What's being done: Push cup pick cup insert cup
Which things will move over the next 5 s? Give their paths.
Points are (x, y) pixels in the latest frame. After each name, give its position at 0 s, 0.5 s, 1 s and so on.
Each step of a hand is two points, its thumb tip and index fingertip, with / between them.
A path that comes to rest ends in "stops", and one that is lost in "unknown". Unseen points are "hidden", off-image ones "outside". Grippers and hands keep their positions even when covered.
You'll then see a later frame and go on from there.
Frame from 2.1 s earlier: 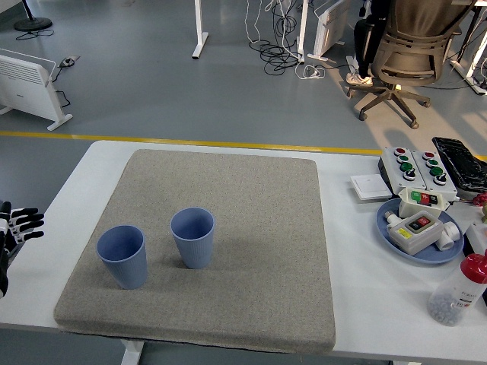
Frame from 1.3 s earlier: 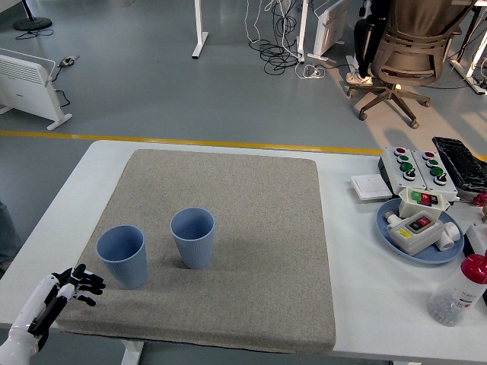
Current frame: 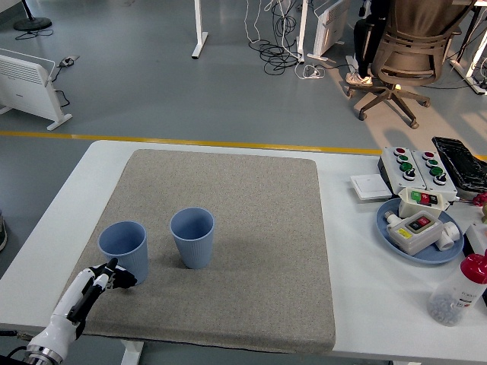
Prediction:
blue ribbed plastic cup: (126, 252) (128, 245) (132, 238) (137, 227) (139, 216) (139, 206) (139, 199) (139, 192) stops
black and white robot hand: (115, 260)/(129, 274) (117, 254)/(132, 268) (129, 248)/(142, 261) (136, 235)/(150, 248) (143, 220)/(155, 232) (144, 207)/(155, 220) (143, 200)/(155, 213) (144, 189)/(155, 202) (139, 188)/(153, 202) (132, 182)/(149, 181) (172, 213)/(181, 174)

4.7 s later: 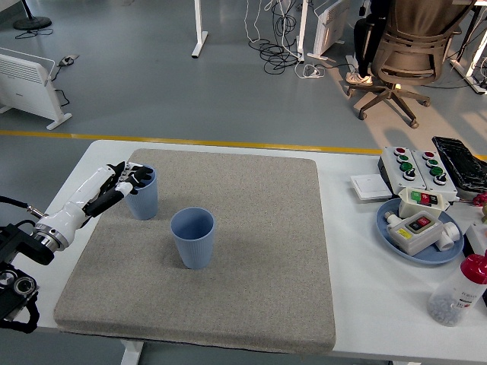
blue ribbed plastic cup: (193, 237) (193, 237) (193, 237) (193, 237) (196, 237) (174, 148) (134, 131) (132, 150) (133, 164) (136, 178) (138, 185)
black and white robot hand: (135, 183)/(151, 170) (196, 233)/(202, 177) (199, 262)/(224, 208) (187, 252)/(215, 214) (191, 251)/(216, 213) (171, 163)/(193, 121) (134, 143)/(146, 103) (132, 161)/(145, 123) (134, 174)/(143, 136) (138, 169)/(140, 122) (140, 130)/(132, 96)

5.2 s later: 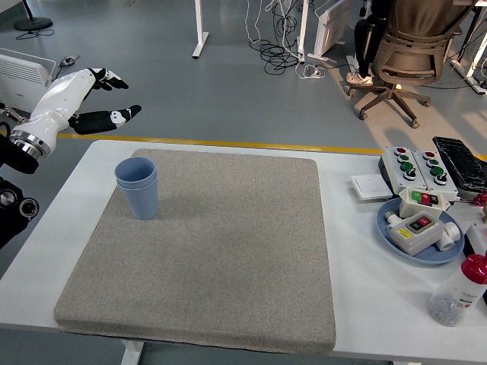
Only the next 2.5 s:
black and white robot hand: (140, 108)/(127, 87) (106, 148)/(123, 145) (103, 195)/(130, 200) (91, 204)/(117, 205) stops

